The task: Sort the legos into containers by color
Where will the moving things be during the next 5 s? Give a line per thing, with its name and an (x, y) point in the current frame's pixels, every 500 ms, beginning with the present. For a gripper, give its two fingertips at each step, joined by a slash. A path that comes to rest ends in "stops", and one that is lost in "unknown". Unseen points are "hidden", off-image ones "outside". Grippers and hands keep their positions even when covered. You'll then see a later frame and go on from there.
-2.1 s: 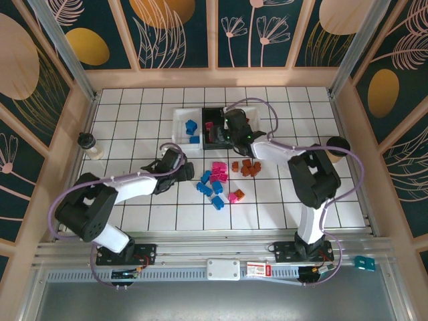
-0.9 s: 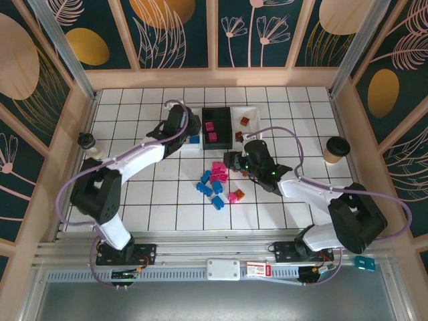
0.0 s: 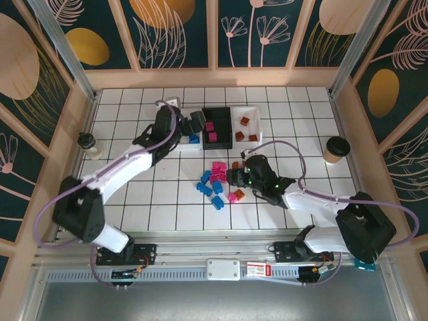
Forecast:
brown lego brick: (235, 167) (235, 167) hidden hidden hidden hidden hidden (249, 127) stops
robot's left gripper: (177, 122)/(199, 116) (170, 156)/(191, 151) (167, 161)/(188, 156) (164, 161)/(185, 156) (163, 161)/(184, 156) (163, 162)/(184, 157) (161, 164)/(182, 159) (161, 166)/(182, 161) stops
robot's right gripper: (229, 172)/(242, 171) (230, 180)/(243, 179) (229, 157)/(240, 157) (231, 161)/(239, 161) (231, 161)/(235, 161) (243, 124)/(247, 125) (241, 119)/(253, 120) (237, 162)/(250, 161) (235, 171)/(247, 169) (227, 175)/(239, 172) (225, 175)/(236, 172)

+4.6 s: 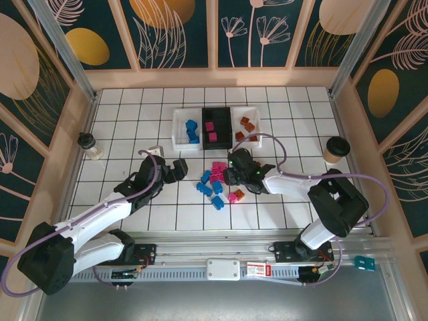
robot's right gripper: (228, 175)/(240, 172) (228, 176)/(238, 173) (235, 178)/(243, 176) (239, 144)/(244, 144) (236, 121)/(247, 122) (233, 145)/(246, 144) (225, 190)/(237, 185) (226, 194)/(234, 190) (228, 195)/(232, 193) (229, 174)/(233, 172) (214, 128)/(218, 127)

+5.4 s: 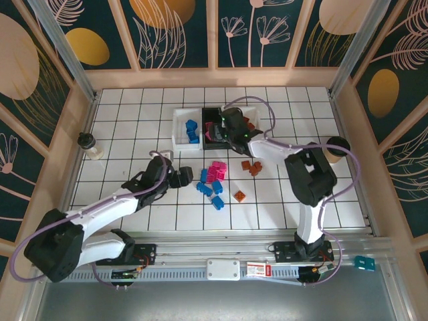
blue lego brick: (204, 175) hidden hidden hidden hidden hidden hidden (183, 131) hidden hidden hidden
pink lego brick: (220, 176) (220, 176) (229, 175) (229, 175) (229, 175) (229, 175) hidden (229, 175) stops
robot's left gripper: (170, 174)/(189, 171) (194, 172)/(207, 174) (195, 175)/(205, 176) (194, 165)/(199, 166) (184, 129)/(188, 128) (176, 124)/(190, 120) (170, 136)/(191, 131) (162, 160)/(182, 154) (156, 163)/(177, 157) (154, 173)/(174, 167) (153, 176)/(173, 169)
robot's right gripper: (213, 129)/(224, 128) (226, 146)/(238, 145) (228, 145)/(239, 145) (230, 146)/(242, 146) (234, 153)/(245, 153) (236, 161)/(248, 160) (220, 184)/(232, 180) (210, 206)/(222, 199) (209, 201)/(214, 198) (183, 134)/(188, 132) (174, 124)/(185, 122)

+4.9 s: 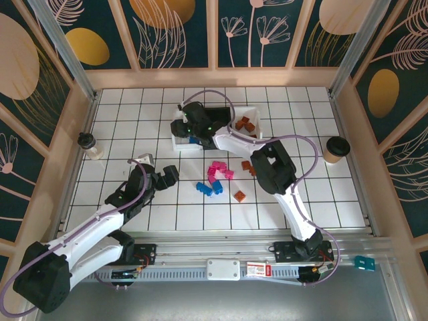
brown lego brick: (239, 196) (239, 196) (239, 196) hidden hidden hidden (244, 130) stops
robot's left gripper: (152, 176)/(173, 169) (158, 179)/(178, 173) (162, 181)/(182, 176) (164, 182)/(183, 177) (166, 180)/(185, 176) (167, 177)/(187, 172) (175, 173)/(196, 171) (193, 179)/(214, 185) (195, 180)/(215, 186) (193, 176)/(215, 182) (186, 186)/(208, 193)
robot's right gripper: (174, 126)/(183, 125) (191, 135)/(204, 133) (227, 188)/(241, 185) (232, 194)/(243, 192) (236, 180)/(241, 179) (244, 123)/(249, 123) (238, 120)/(250, 122) (240, 140)/(253, 141) (242, 139)/(255, 140) (244, 140)/(257, 142) (245, 144)/(258, 145)

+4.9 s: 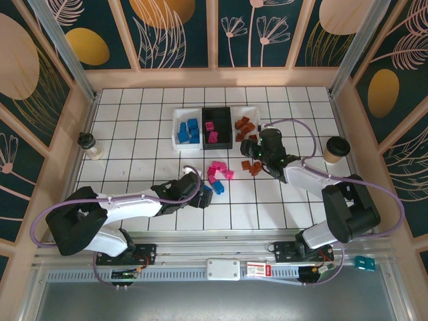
blue lego brick: (206, 189) hidden hidden hidden hidden (185, 133) (185, 132) (185, 132) (185, 132) (185, 132) hidden
blue lego brick: (218, 187) (219, 187) (219, 187) (219, 187) (219, 187) (219, 187) hidden (219, 187) (221, 186) hidden (187, 137)
robot's left gripper: (185, 187)/(207, 194) (194, 182)/(214, 190) (199, 187)/(208, 191) (199, 182)/(202, 183) (182, 129)/(186, 128) (180, 118)/(183, 117) (170, 114)/(192, 109) (162, 145)/(183, 138) (156, 156)/(177, 149) (152, 172)/(172, 165) (153, 175)/(173, 168)
robot's right gripper: (245, 144)/(258, 145) (246, 143)/(259, 144) (247, 144)/(260, 145) (248, 144)/(261, 146) (249, 144)/(262, 146) (243, 155)/(257, 156) (217, 184)/(232, 180) (213, 188)/(225, 184) (218, 188)/(223, 186) (190, 140)/(195, 138) (178, 125)/(190, 123)

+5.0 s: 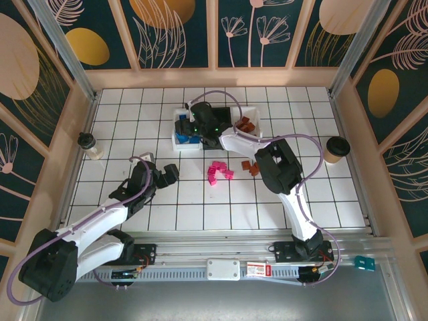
pink lego brick: (212, 179) (212, 179) hidden hidden hidden hidden (223, 125) (223, 125) (223, 125) (223, 125) hidden
robot's left gripper: (153, 175)/(173, 168) (176, 178)/(197, 176) (202, 176)/(220, 180) (205, 177)/(210, 178) (204, 169)/(208, 169) (210, 122)/(214, 122) (202, 118)/(219, 117) (186, 127)/(208, 124) (172, 164)/(192, 160) (170, 169)/(190, 165) (172, 171)/(193, 168)
robot's right gripper: (178, 125)/(190, 123) (205, 140)/(217, 138) (228, 155)/(240, 155) (233, 155)/(245, 155) (240, 156)/(253, 156) (242, 159)/(255, 160) (243, 159)/(255, 160) (226, 173)/(239, 170) (224, 177)/(236, 174) (225, 176)/(230, 174) (216, 141)/(221, 140)

